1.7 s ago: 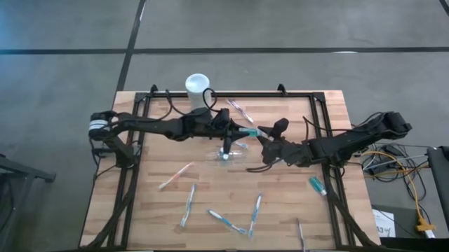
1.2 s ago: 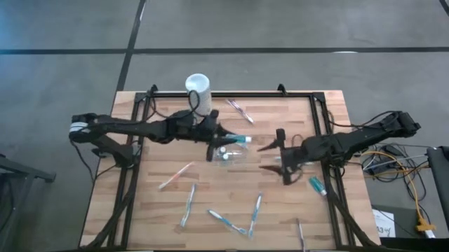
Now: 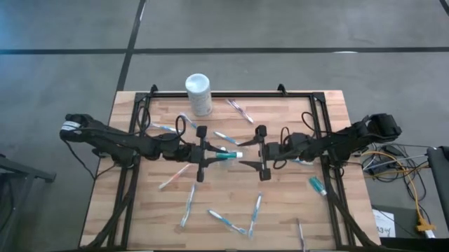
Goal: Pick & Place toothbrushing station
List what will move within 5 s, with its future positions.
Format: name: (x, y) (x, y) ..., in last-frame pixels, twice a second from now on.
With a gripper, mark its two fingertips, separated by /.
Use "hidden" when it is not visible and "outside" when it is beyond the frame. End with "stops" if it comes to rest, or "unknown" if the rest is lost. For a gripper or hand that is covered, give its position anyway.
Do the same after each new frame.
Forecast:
teal toothpaste tube with white cap: (229, 155) (229, 155) (228, 155) (230, 156) (239, 151) (249, 146) hidden hidden hidden hidden hidden
robot's left gripper: (228, 153)/(227, 157) (228, 153)/(227, 157) (228, 153)/(227, 157) (227, 152)/(227, 158) (213, 145)/(213, 160) (200, 165)/(199, 169) (197, 170)/(197, 171) (196, 174)/(195, 174) stops
robot's right gripper: (239, 161)/(238, 147) (239, 160)/(238, 148) (236, 159)/(235, 154) (236, 158)/(235, 153) (246, 155)/(245, 150) (259, 149)/(259, 144) (242, 151)/(240, 147) (233, 152)/(231, 148) (232, 153)/(230, 149) (230, 155)/(228, 151) (228, 153)/(226, 150)

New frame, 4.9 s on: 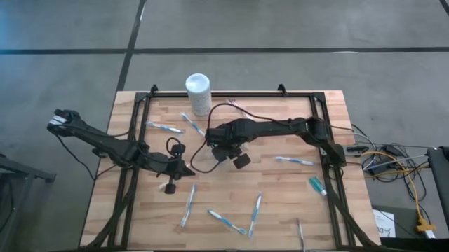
robot's left gripper: (195, 174)/(194, 175) (196, 174)/(196, 175) (196, 174)/(196, 174) (196, 168)/(196, 168) (196, 157)/(196, 157) (201, 155)/(201, 155) (196, 153)/(196, 153) (197, 151)/(197, 151) (198, 150)/(198, 151) (197, 150)/(199, 152) (197, 154)/(198, 155)
robot's right gripper: (228, 153)/(226, 150) (226, 153)/(224, 150) (225, 150)/(221, 143) (237, 143)/(235, 136) (249, 139)/(249, 137) (253, 143)/(253, 143) (242, 142)/(242, 142) (237, 149)/(238, 149) (238, 150)/(238, 150) (242, 148)/(242, 148) (244, 150)/(244, 150)

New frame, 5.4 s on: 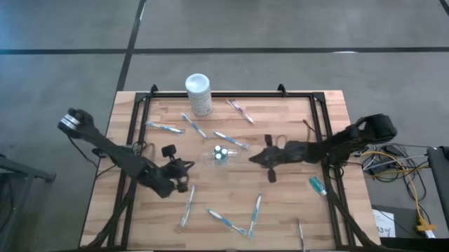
teal toothpaste tube with white cap: (318, 185) (318, 185) (318, 185) (318, 185) (318, 185) (318, 185) (318, 185) (318, 185) (318, 185) (316, 186) (307, 188)
robot's left gripper: (194, 162)/(194, 163) (179, 159)/(179, 159) (171, 154)/(171, 154) (175, 158)/(175, 158) stops
robot's right gripper: (249, 159)/(249, 159) (271, 154)/(271, 154) (278, 154)/(278, 154) (276, 157)/(276, 157) (276, 157)/(276, 157) (278, 155)/(278, 155) (304, 171)/(304, 170) (305, 184)/(309, 179) (309, 186)/(316, 179) (311, 192)/(316, 185) (288, 193)/(290, 190)

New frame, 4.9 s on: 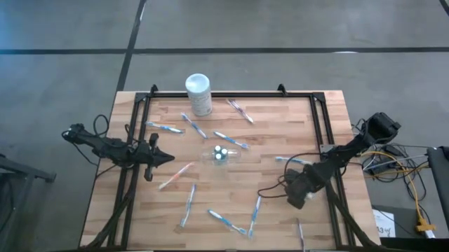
teal toothpaste tube with white cap: (307, 188) hidden hidden hidden (215, 161) (213, 160) (212, 160) (211, 161) (211, 161) (212, 159) (213, 157)
robot's left gripper: (175, 160)/(175, 160) (175, 159)/(175, 160) (176, 165)/(176, 165) (184, 173)/(183, 175) (197, 159)/(198, 170) (203, 152)/(206, 165) (208, 154)/(211, 167) (209, 156)/(211, 165) (210, 156)/(211, 164) (209, 154)/(211, 162) (210, 155)/(211, 159)
robot's right gripper: (296, 193)/(298, 190) (268, 188)/(268, 184) (240, 186)/(240, 182) (225, 175)/(224, 171) (216, 162)/(216, 157) (211, 160)/(212, 155) (208, 160)/(208, 155) (211, 162)/(211, 158) (209, 161)/(210, 156) stops

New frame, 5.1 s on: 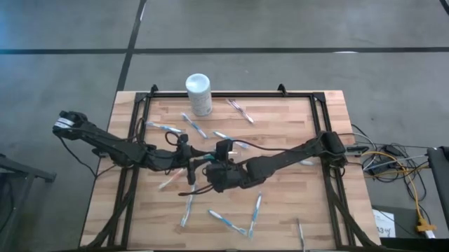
teal toothpaste tube with white cap: (213, 157) (212, 151) (195, 156) (192, 153) (193, 156) (195, 158) (197, 159) (198, 160) (199, 157) stops
robot's left gripper: (210, 154)/(211, 158) (207, 150)/(208, 154) (188, 153)/(188, 158) (185, 151)/(185, 155) (187, 154)/(187, 159) (189, 157)/(188, 161) (191, 157)/(191, 162) (191, 157)/(191, 162) (193, 155)/(192, 160) stops
robot's right gripper: (210, 158)/(210, 153) (223, 165)/(223, 156) (243, 185)/(240, 175) (259, 168)/(256, 159) (237, 164)/(234, 155) (217, 166)/(215, 158) (210, 160)/(210, 151) (211, 164)/(209, 155) (211, 164)/(209, 150) (211, 163)/(209, 150) (210, 161)/(209, 149)

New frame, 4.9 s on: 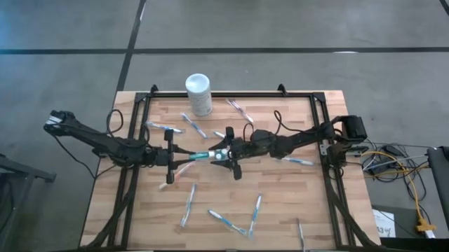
teal toothpaste tube with white cap: (201, 155) (202, 155) (202, 155) (202, 155) (202, 154) (212, 153) (236, 142) (227, 141) hidden hidden hidden
robot's left gripper: (195, 154)/(195, 159) (195, 153)/(195, 158) (196, 154)/(196, 158) (196, 153)/(196, 158) (196, 150)/(196, 161) (185, 155)/(184, 166) (183, 160)/(183, 161) (180, 162)/(180, 163) stops
robot's right gripper: (210, 161)/(209, 149) (210, 160)/(209, 149) (210, 159)/(209, 150) (210, 157)/(209, 153) (209, 156)/(209, 152) (221, 155)/(221, 150) (243, 144)/(243, 139) (236, 140)/(235, 136) (227, 143)/(225, 139) (234, 146)/(232, 142) (232, 155)/(230, 151)

